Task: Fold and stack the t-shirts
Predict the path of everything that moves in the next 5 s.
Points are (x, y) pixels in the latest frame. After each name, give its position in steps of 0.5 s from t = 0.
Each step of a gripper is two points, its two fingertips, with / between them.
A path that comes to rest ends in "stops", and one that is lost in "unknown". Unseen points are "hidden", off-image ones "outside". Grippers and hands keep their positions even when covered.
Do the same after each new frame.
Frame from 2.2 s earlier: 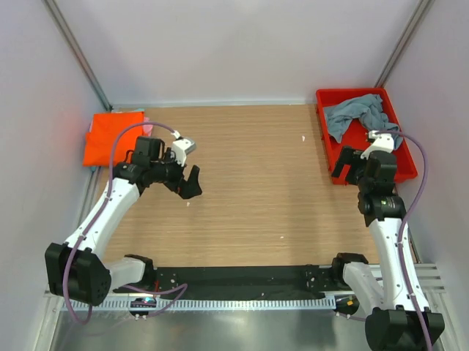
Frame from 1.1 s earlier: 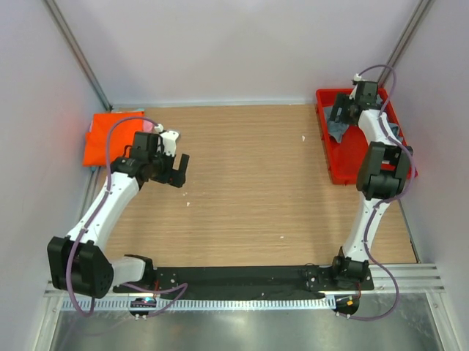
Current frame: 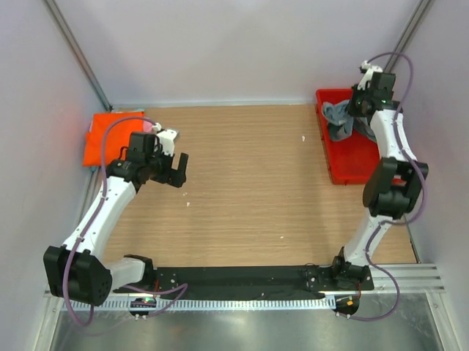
grey-blue t-shirt: (355, 121) (324, 122) (287, 138) (270, 166) (256, 182) (240, 182) (249, 192) stops
robot's left gripper: (161, 171)/(185, 179) (160, 169)/(184, 175) (157, 166)/(182, 172) (154, 164)/(180, 169) (115, 158)/(144, 156) (110, 156)/(139, 152) (128, 160)/(155, 157) (137, 164)/(163, 163) (147, 172)/(171, 172) stops
robot's right gripper: (346, 109)/(346, 109) (321, 73)/(321, 72) (317, 44)/(318, 44) (290, 124)/(290, 124) (246, 140)/(246, 140) (227, 136)/(227, 135) (290, 171)/(298, 170) (276, 168)/(290, 156) (254, 202)/(259, 188) (253, 195)/(258, 181) (258, 189)/(259, 185)

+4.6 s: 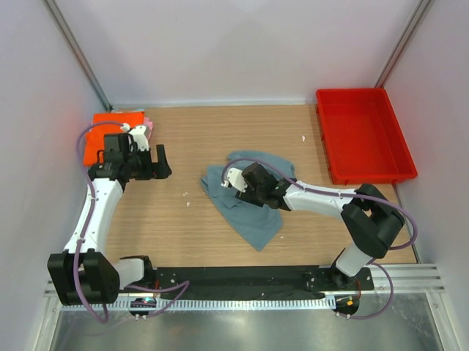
grey-blue t-shirt: (250, 192) (250, 192) (258, 187) (265, 180) (270, 176) stops
robot's left gripper: (147, 172)/(171, 171) (147, 172)/(171, 171) (147, 172)/(171, 171) (152, 174)/(174, 174) (154, 176)/(176, 175) stops
robot's right gripper: (255, 196)/(260, 182) (259, 187)/(260, 186) (276, 137)/(276, 137) (288, 147)/(297, 140) (285, 160)/(292, 155) (287, 159)/(295, 156) (283, 161)/(290, 159) (281, 162)/(287, 160) (280, 161)/(285, 160) (282, 159)/(284, 158) (283, 142)/(284, 142)

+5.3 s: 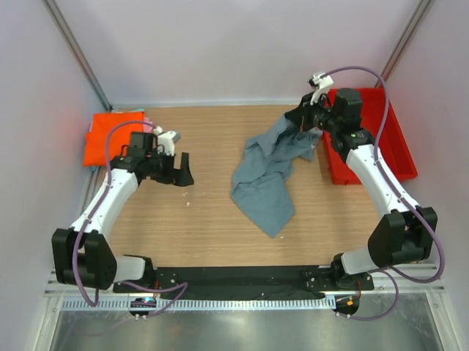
grey-blue t-shirt: (272, 172) (274, 167) (263, 162) (242, 157) (228, 154) (243, 173) (242, 176) (242, 177) (242, 177) (242, 178) (231, 157)
robot's left gripper: (174, 178)/(194, 182) (218, 185)/(233, 193) (238, 182)/(242, 183) (205, 145)/(205, 145) (203, 185)/(218, 199) (209, 138)/(226, 151) (199, 141)/(213, 146) (180, 158)/(193, 161) (181, 165)/(193, 166) (190, 165)/(192, 165) (183, 120)/(183, 120)
robot's right gripper: (286, 115)/(286, 115) (290, 100)/(290, 100) (296, 98)/(296, 98) (300, 86)/(301, 86) (296, 102)/(296, 102) (302, 113)/(302, 113) (303, 123)/(304, 123) (303, 124)/(303, 124) (301, 127)/(301, 127) (302, 130)/(302, 130) (311, 125)/(311, 125)

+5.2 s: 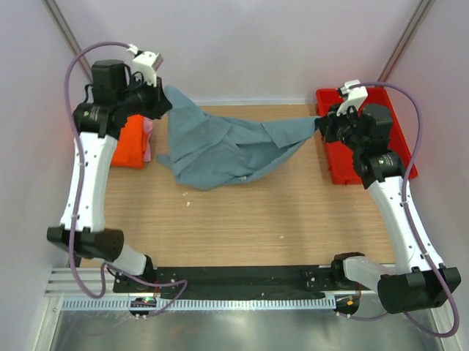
grey-blue t-shirt: (224, 146) (240, 158) (244, 164) (248, 169) (251, 174) (251, 175) (253, 167) (259, 147) (256, 150) (258, 149) (264, 173)
robot's left gripper: (172, 106)/(172, 106) (168, 141)/(171, 142) (185, 178)/(194, 183) (228, 209)/(232, 218) (241, 216)/(245, 229) (246, 215)/(248, 220) (243, 182)/(243, 182) (166, 111)/(167, 111) (138, 115)/(139, 116) (138, 130)/(139, 130) (174, 187)/(187, 199)
robot's right gripper: (318, 120)/(318, 120) (332, 110)/(332, 110) (323, 119)/(323, 119) (316, 121)/(316, 121) (321, 118)/(321, 118) (320, 124)/(320, 124) (323, 123)/(323, 123) (343, 87)/(343, 87) (346, 81)/(346, 81) (353, 75)/(353, 75) (330, 109)/(330, 109)

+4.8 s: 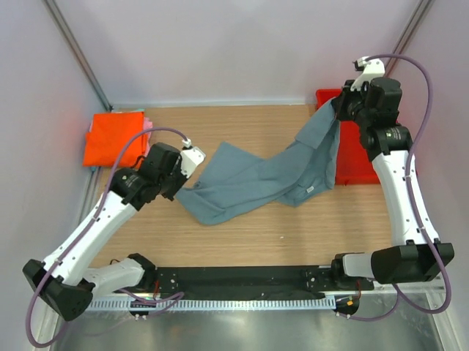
grey-blue t-shirt: (266, 171) (258, 178) (259, 181) (259, 181) (259, 181) (259, 181) (254, 170) (243, 136) (251, 148) (261, 161) (258, 155)
robot's left gripper: (174, 183)/(176, 185) (181, 155)/(197, 168) (216, 136)/(229, 141) (215, 143)/(225, 145) (220, 143)/(229, 144) (224, 144)/(225, 144) (205, 118)/(205, 118) (148, 93)/(148, 93) (88, 107)/(88, 107) (73, 95)/(74, 95) (128, 86)/(128, 86)
robot's right gripper: (334, 101)/(335, 101) (326, 112)/(326, 112) (325, 121)/(325, 121) (324, 125)/(324, 125) (324, 125)/(324, 125) (324, 126)/(324, 126) (335, 107)/(335, 107) (365, 81)/(366, 81) (439, 68)/(439, 68) outside (378, 56)/(378, 56)

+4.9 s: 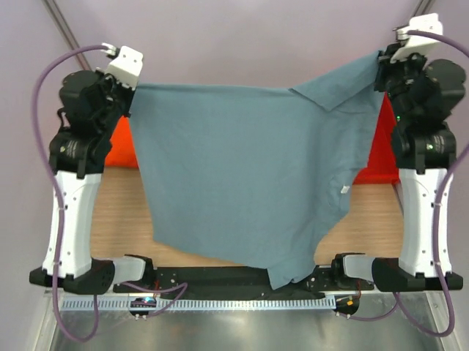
grey-blue t-shirt: (256, 163) (266, 114) (275, 141) (266, 184) (254, 191) (247, 186) (243, 180) (242, 184) (242, 190) (242, 193) (242, 196)
robot's left gripper: (122, 84)/(123, 84) (121, 79)/(121, 79) (50, 98)/(51, 98) (93, 99)/(94, 99) (153, 124)/(153, 124) (159, 126)/(159, 126) (155, 111)/(156, 112) (155, 122)/(155, 122) (152, 136)/(153, 136) (153, 154)/(153, 154) (152, 158)/(152, 158)
robot's right gripper: (384, 51)/(385, 51) (387, 53)/(388, 52) outside (452, 74)/(453, 74) (334, 86)/(334, 86) (312, 102)/(312, 102) (309, 90)/(310, 90) (310, 106)/(310, 106) (315, 120)/(315, 120) (317, 138)/(317, 138) (314, 152)/(314, 152)

